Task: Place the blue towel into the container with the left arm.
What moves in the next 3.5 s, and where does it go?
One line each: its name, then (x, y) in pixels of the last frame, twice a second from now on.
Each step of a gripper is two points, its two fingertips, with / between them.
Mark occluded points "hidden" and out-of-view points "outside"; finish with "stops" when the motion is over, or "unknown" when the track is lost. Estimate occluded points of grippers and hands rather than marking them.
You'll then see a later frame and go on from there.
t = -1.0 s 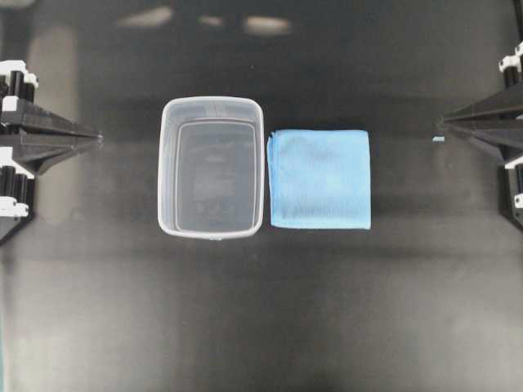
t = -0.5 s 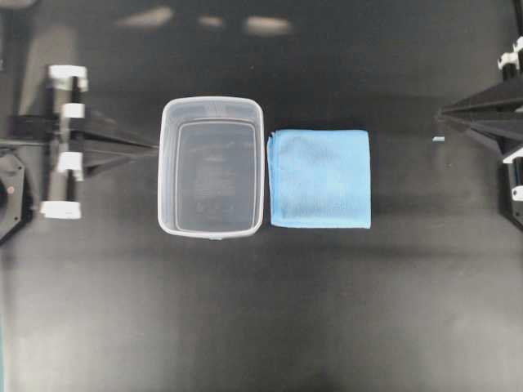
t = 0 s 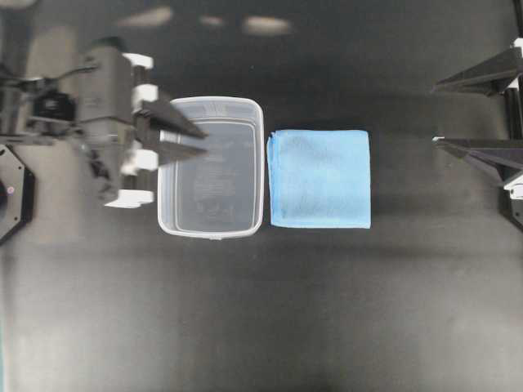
blue towel: (320, 179) (320, 179) (320, 179) (320, 179) (320, 185) (285, 172) (250, 160) (215, 147)
robot's left gripper: (204, 129)/(204, 151) (292, 122)/(292, 185) (326, 145)/(324, 198) (322, 151)/(320, 199) (324, 184)/(323, 192) (316, 149)/(315, 158) (215, 132)/(215, 141) (205, 138)/(205, 147)
robot's right gripper: (443, 150)/(438, 81) (448, 149)/(442, 79) (477, 143)/(470, 71) (492, 142)/(485, 70) stops

